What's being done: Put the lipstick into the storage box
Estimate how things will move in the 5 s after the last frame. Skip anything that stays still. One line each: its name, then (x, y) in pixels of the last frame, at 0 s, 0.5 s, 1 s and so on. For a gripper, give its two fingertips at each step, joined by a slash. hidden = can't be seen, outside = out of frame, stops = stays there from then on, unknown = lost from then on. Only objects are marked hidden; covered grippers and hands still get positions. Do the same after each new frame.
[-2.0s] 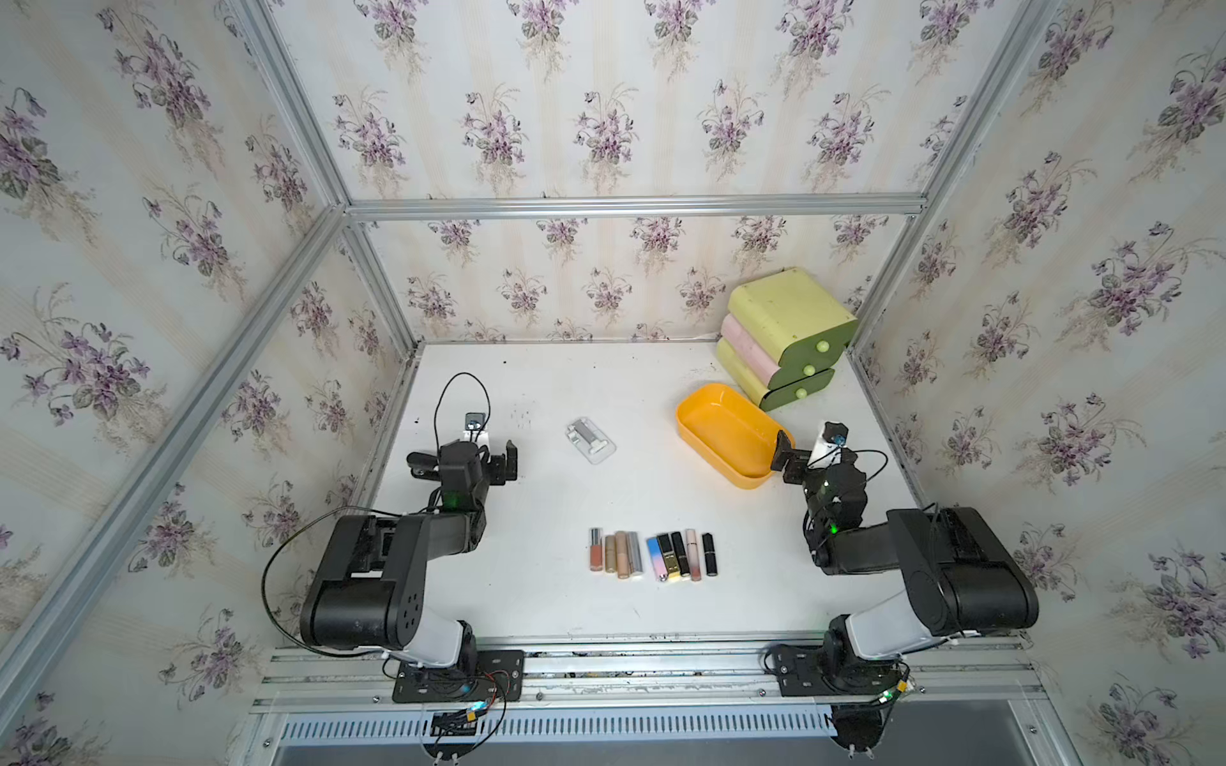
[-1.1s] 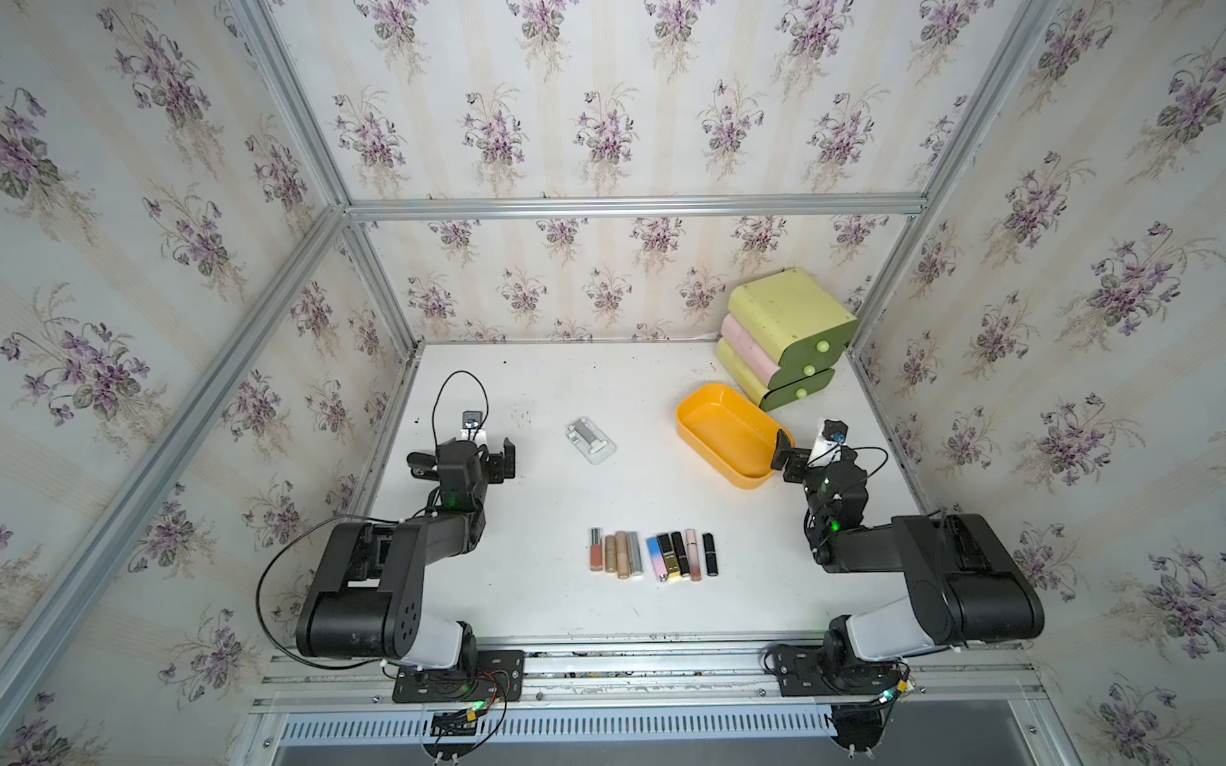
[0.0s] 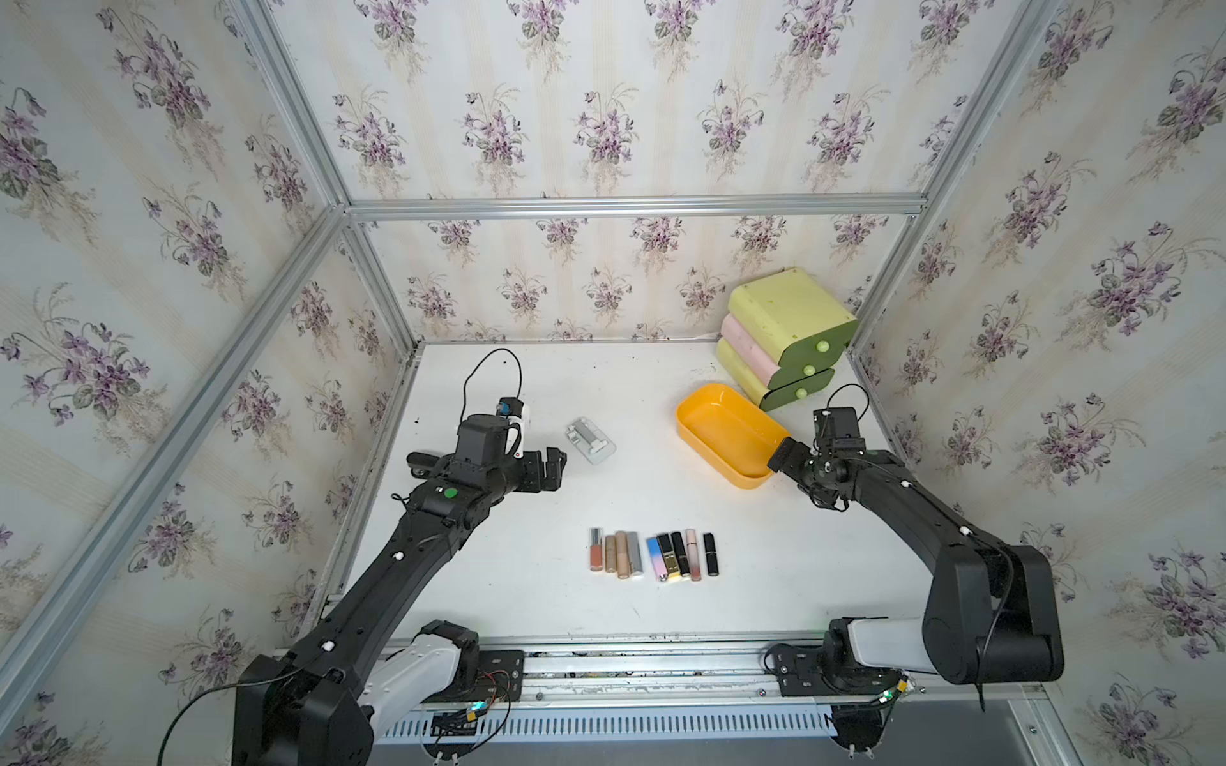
orange storage box: (734, 433) (734, 433) (734, 433) (722, 438) (695, 442) (665, 464) (653, 469) stops
robot's left gripper: (518, 455)/(564, 457) (516, 462)/(563, 463) (515, 469)/(561, 470) (515, 471)/(561, 472) (524, 472)/(568, 476) (526, 477)/(570, 482) (526, 482)/(569, 487) (536, 486)/(578, 490) (570, 514)/(610, 524) stops
robot's right gripper: (772, 460)/(808, 486) (766, 458)/(791, 475) (765, 460)/(778, 469) (769, 463)/(772, 465) (746, 448)/(749, 449) (714, 462)/(717, 463) (695, 461)/(708, 462) (700, 454)/(727, 457) (698, 533)/(725, 533) (708, 552)/(728, 551) (705, 555)/(723, 554)

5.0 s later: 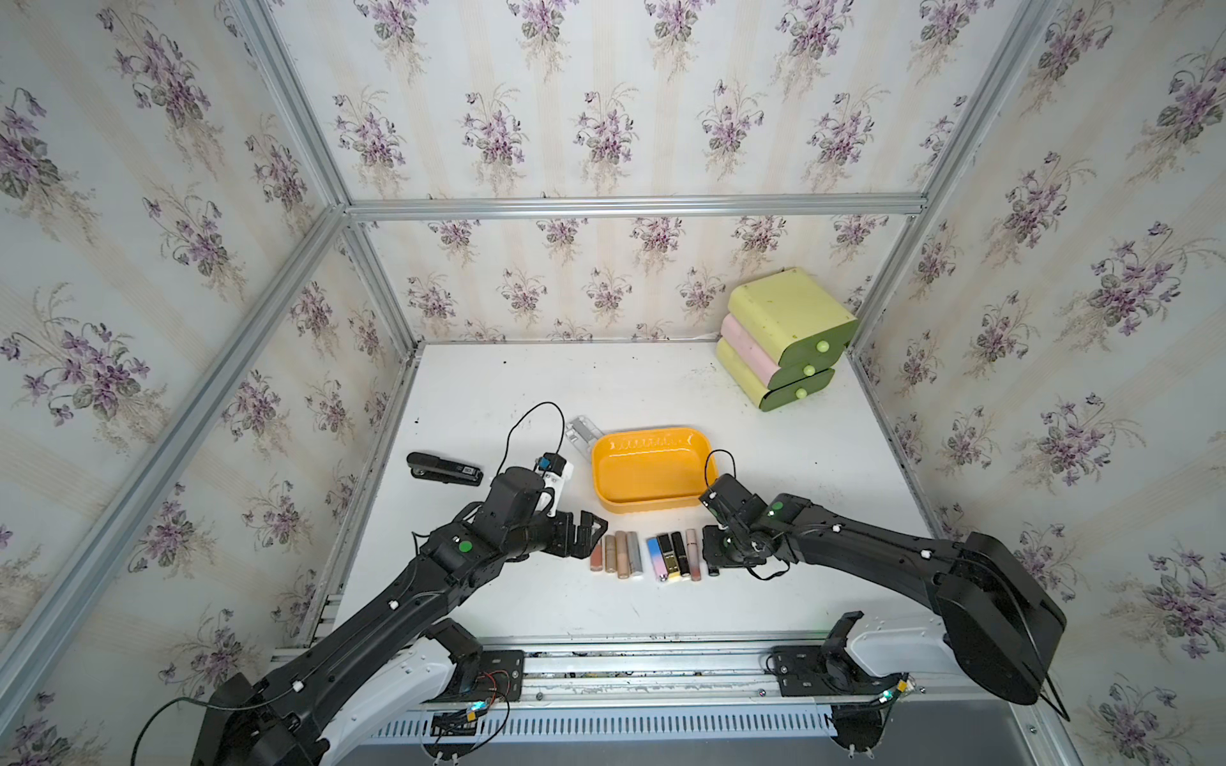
black lipstick: (709, 553) (712, 553) (711, 542) (685, 500) (649, 475) (624, 473) (615, 475) stops
robot's left gripper: (565, 517)/(606, 526) (562, 518)/(604, 527) (562, 514)/(604, 523) (564, 509)/(606, 516) (558, 507)/(599, 508) (535, 515)/(580, 515) stops
robot's right gripper: (705, 554)/(723, 554) (705, 555)/(718, 554) (705, 544)/(714, 544) (678, 490)/(687, 490) (640, 474)/(649, 473) (617, 473)/(624, 473) (609, 475)/(616, 475) (610, 474)/(617, 475) (609, 474)/(617, 474) (605, 470)/(623, 471) (608, 447)/(633, 449)

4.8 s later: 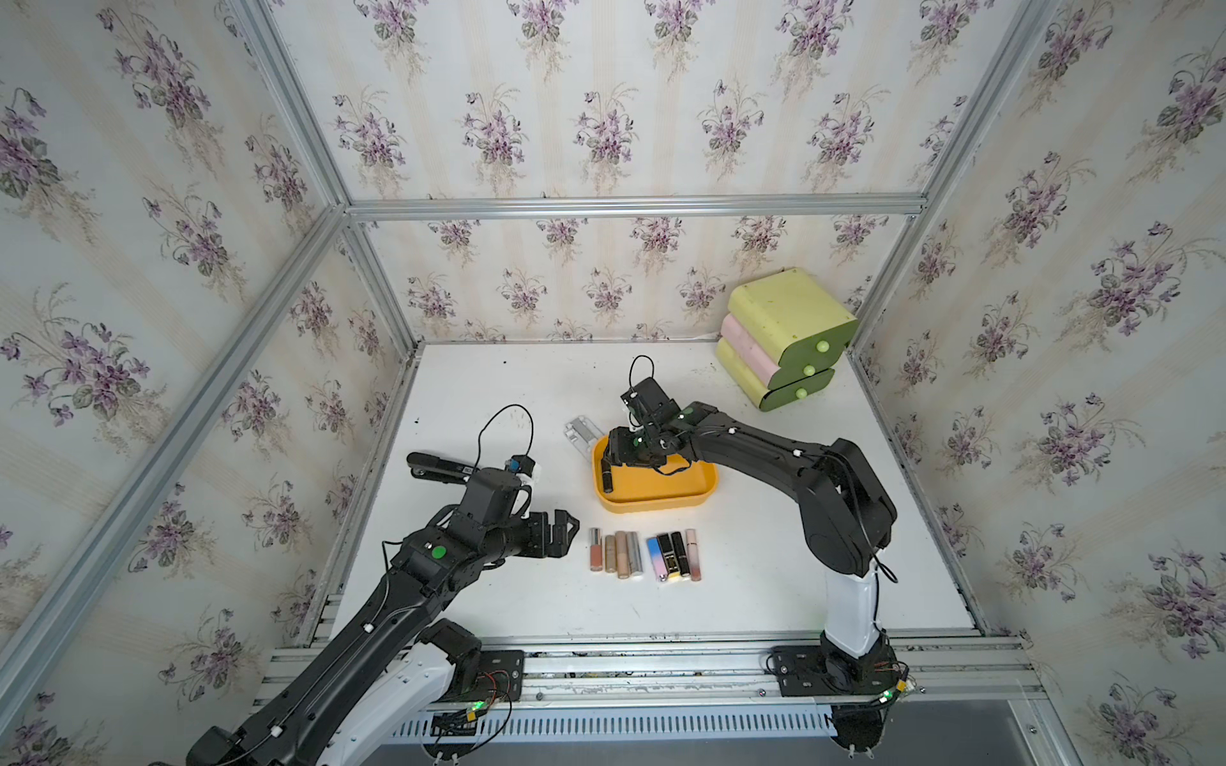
robot's left gripper: (532, 522)/(578, 525) (545, 512)/(587, 517) (580, 520)/(618, 528) (590, 534)/(630, 545) (589, 540)/(629, 550) (584, 541)/(624, 552) stops
robot's right gripper: (605, 456)/(628, 457) (625, 444)/(652, 445) (674, 489)/(705, 490) (693, 530)/(724, 531) (694, 547)/(721, 549) (687, 548)/(710, 549) (686, 547)/(706, 548) (689, 549)/(709, 550) (690, 551)/(708, 550) (696, 550)/(705, 548) (690, 543)/(699, 542)

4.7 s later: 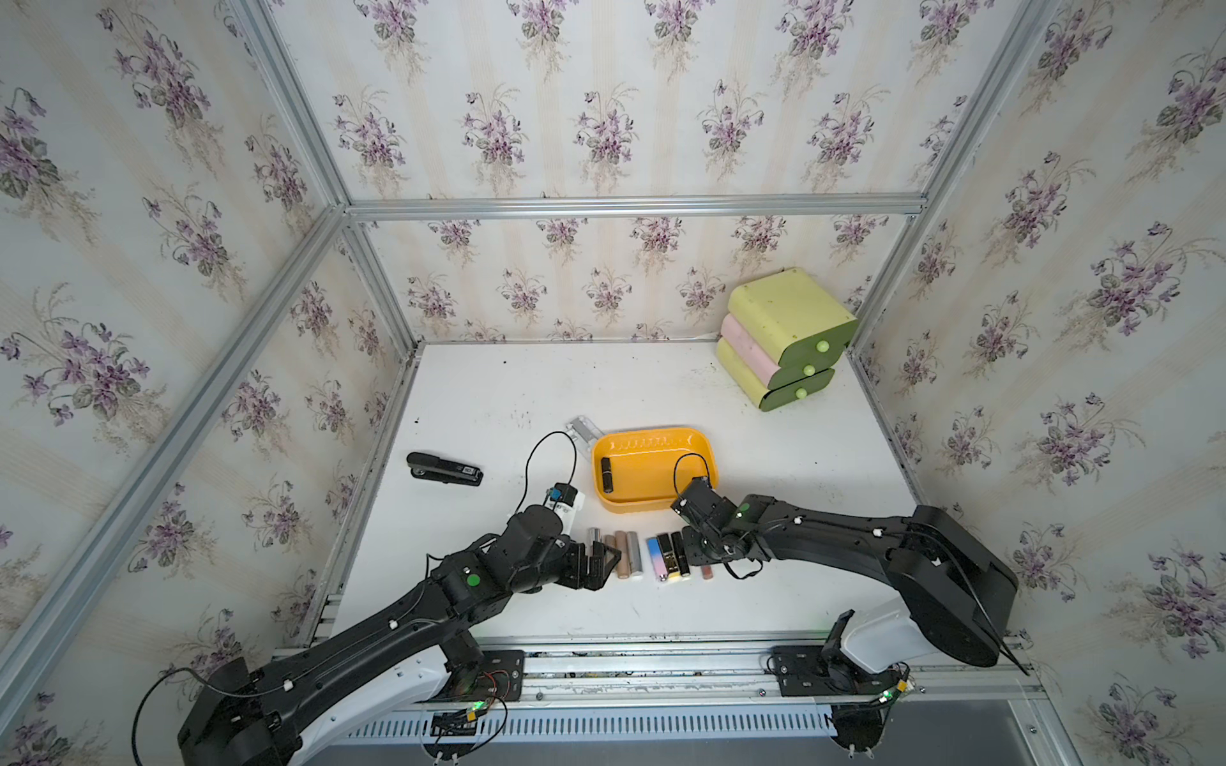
pink lip gloss tube: (703, 553) (694, 534) (686, 515) (678, 490) (672, 483) (672, 483) (674, 481) (676, 481) hidden hidden hidden
robot's left gripper: (579, 546)/(620, 556) (579, 541)/(620, 552) (592, 530)/(630, 542) (636, 507)/(666, 523) (666, 496)/(685, 506) (671, 499)/(684, 505) (677, 497)/(686, 500) (678, 498)/(682, 499) (676, 492)/(680, 492) (635, 485)/(640, 484) (620, 479)/(626, 479)
robot's right gripper: (694, 549)/(704, 548) (688, 535)/(698, 535) (678, 508)/(686, 508) (672, 480)/(677, 482) (666, 476)/(671, 478) (667, 475)/(672, 478) (667, 476)/(671, 478) (667, 475)/(672, 477) (659, 470)/(677, 478) (679, 458)/(699, 466) (685, 469)/(707, 477)

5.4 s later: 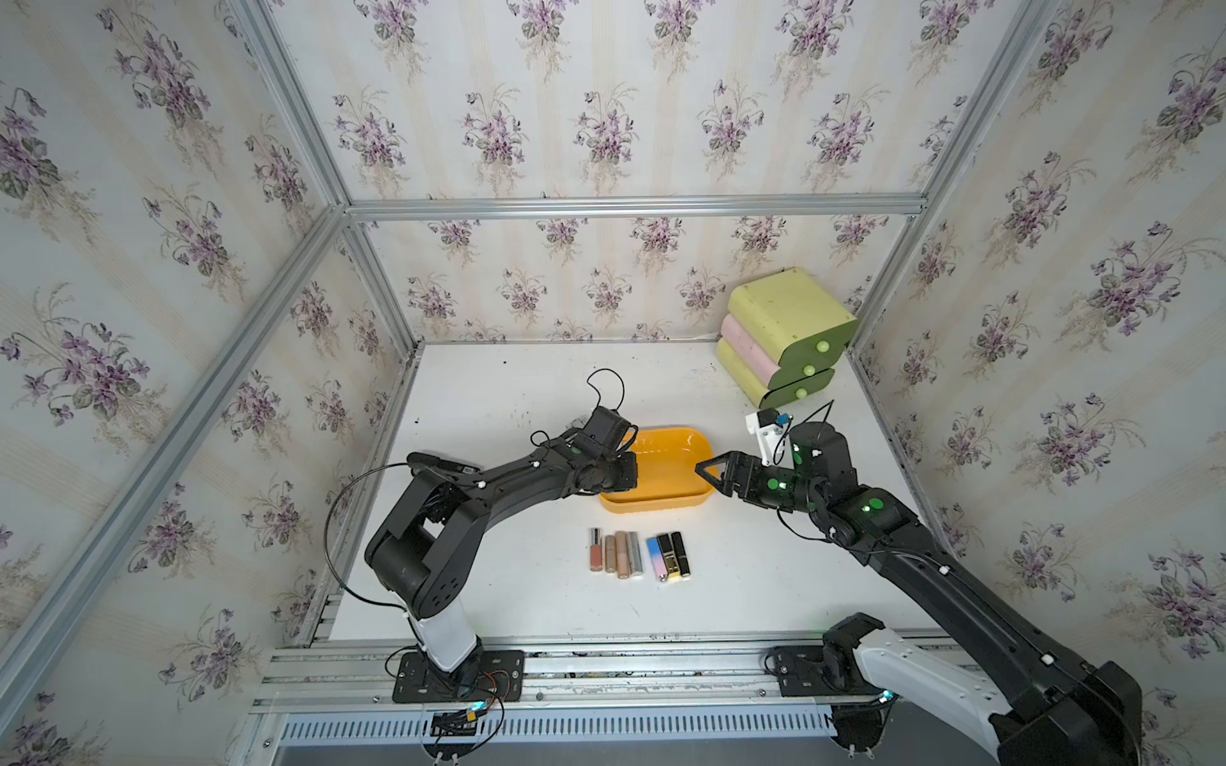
robot's left gripper: (627, 477)/(633, 476) (626, 483)/(631, 483) (621, 486)/(631, 485) (624, 472)/(641, 471) (613, 454)/(636, 455) (569, 520)/(595, 523) (565, 532)/(592, 534) stops
robot's right gripper: (697, 468)/(720, 477) (702, 470)/(726, 480) (703, 470)/(727, 480) (706, 472)/(730, 481) (697, 515)/(724, 523) (689, 548)/(715, 549) (678, 551)/(700, 550) stops

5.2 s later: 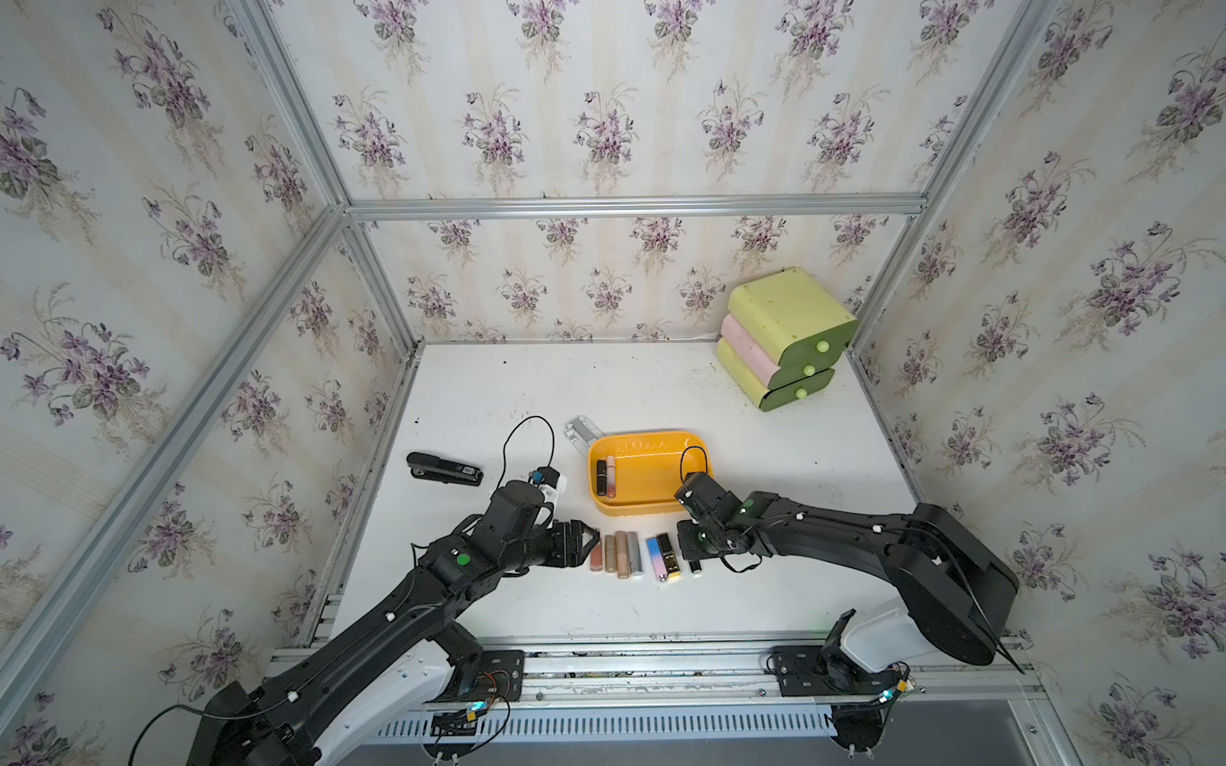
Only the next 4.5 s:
black and gold lipstick: (692, 552) (681, 520) (671, 489) (659, 475) (657, 473) (659, 473) (655, 469) (641, 467) (624, 467) (624, 469)
robot's left gripper: (570, 535)/(599, 536) (576, 525)/(610, 529) (618, 498)/(645, 503) (644, 488)/(665, 492) (657, 484)/(673, 487) (662, 483)/(672, 485) (661, 482)/(665, 482) (643, 474)/(648, 474) (624, 475)/(630, 475) (625, 475)/(631, 475)
robot's right gripper: (684, 545)/(693, 544) (677, 524)/(686, 523) (668, 475)/(676, 477) (652, 465)/(659, 467) (651, 465)/(657, 468) (651, 466)/(657, 468) (646, 464)/(660, 470) (651, 462)/(672, 469) (677, 479)/(703, 481) (687, 504)/(716, 495)

